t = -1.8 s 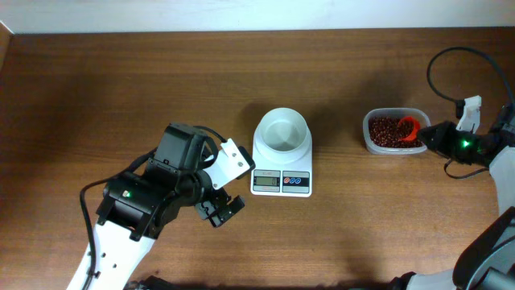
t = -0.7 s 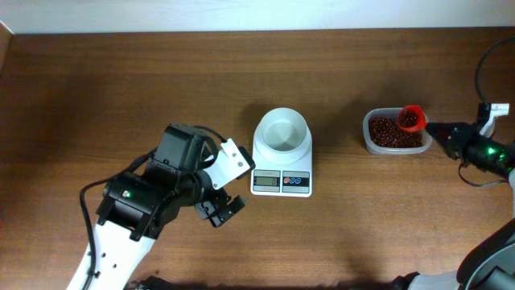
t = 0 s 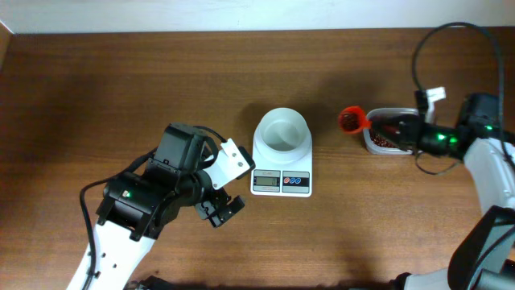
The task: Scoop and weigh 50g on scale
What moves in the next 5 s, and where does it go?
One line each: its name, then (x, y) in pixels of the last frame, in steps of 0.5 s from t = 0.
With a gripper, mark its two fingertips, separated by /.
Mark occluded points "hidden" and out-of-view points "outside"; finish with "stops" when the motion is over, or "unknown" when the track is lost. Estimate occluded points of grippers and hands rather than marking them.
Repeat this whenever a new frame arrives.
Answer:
red measuring scoop: (354, 120) (306, 122) (293, 119) (292, 119) (291, 121) stops
robot's right gripper: (372, 125)/(372, 125) (323, 126)/(323, 126) (307, 122)/(308, 122) (305, 122)/(305, 122) (305, 123)/(306, 123) (306, 126)/(306, 126) (302, 128)/(302, 128) stops

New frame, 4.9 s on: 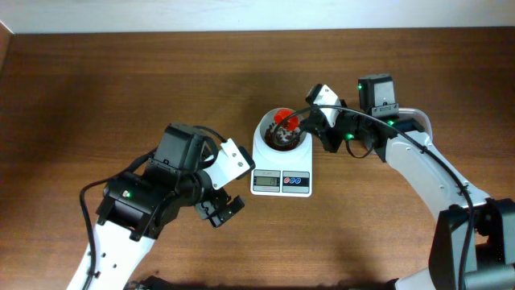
red measuring scoop: (287, 120) (286, 122) (285, 124) (283, 125) (283, 124) (286, 120) (286, 118) (328, 108) (358, 117) (388, 126) (411, 133)
robot's right gripper: (301, 125)/(301, 125) (300, 126)/(300, 126) (300, 127)/(300, 127) (298, 130)/(299, 130) (299, 127)/(299, 127) (301, 124)/(301, 124) (299, 123)/(299, 123) (348, 120)/(348, 120) (390, 157)/(390, 157) (407, 162)/(407, 162) (415, 135)/(415, 135)

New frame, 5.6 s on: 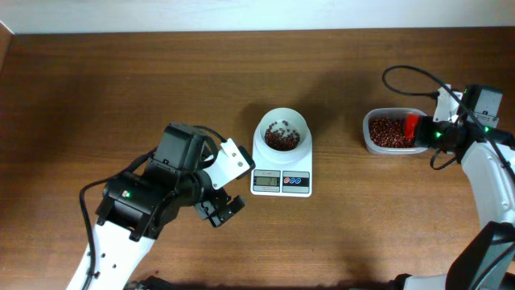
red measuring scoop: (412, 126) (414, 127) (411, 127) (399, 132) (390, 135) (392, 132) (396, 128) (401, 123) (393, 115) (344, 110) (322, 116)
robot's right gripper: (418, 128)/(418, 128) (420, 129)/(420, 129) (415, 129)/(415, 129) (401, 135)/(401, 135) (390, 137)/(391, 137) (400, 135)/(400, 135) (410, 133)/(411, 133) (414, 128)/(414, 128) (408, 122)/(408, 122) (358, 116)/(359, 116) (306, 123)/(306, 123)

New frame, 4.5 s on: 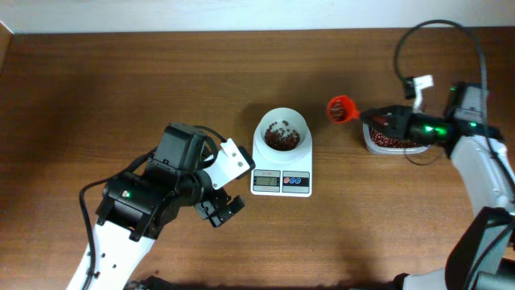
red measuring scoop: (344, 110) (322, 116) (300, 122) (287, 125) (286, 126) (285, 127) (284, 127) (283, 125) (282, 119) (292, 109) (322, 95)
robot's right gripper: (358, 116)/(359, 116) (306, 123)/(306, 123) (301, 126)/(301, 126) (302, 128)/(302, 128) (302, 128)/(302, 128) (301, 132)/(301, 131) (301, 131)/(301, 131) (299, 130)/(299, 129) (299, 124)/(299, 124) (303, 119)/(303, 119) (323, 108)/(323, 107)

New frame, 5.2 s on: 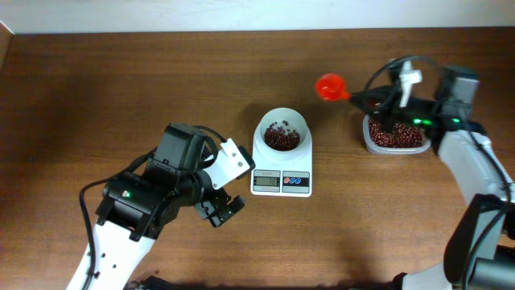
red measuring scoop: (333, 89) (356, 106) (379, 123) (396, 133) (405, 129) (398, 122) (364, 120) (331, 118) (300, 120) (296, 118) (295, 117)
robot's right gripper: (357, 97)/(357, 97) (413, 120)/(413, 120) (413, 136)/(413, 136) (396, 136)/(396, 136) (421, 134)/(421, 134) (421, 127)/(421, 127) (412, 120)/(412, 120) (350, 122)/(350, 122) (320, 123)/(320, 123) (312, 123)/(312, 123) (313, 122)/(313, 122)

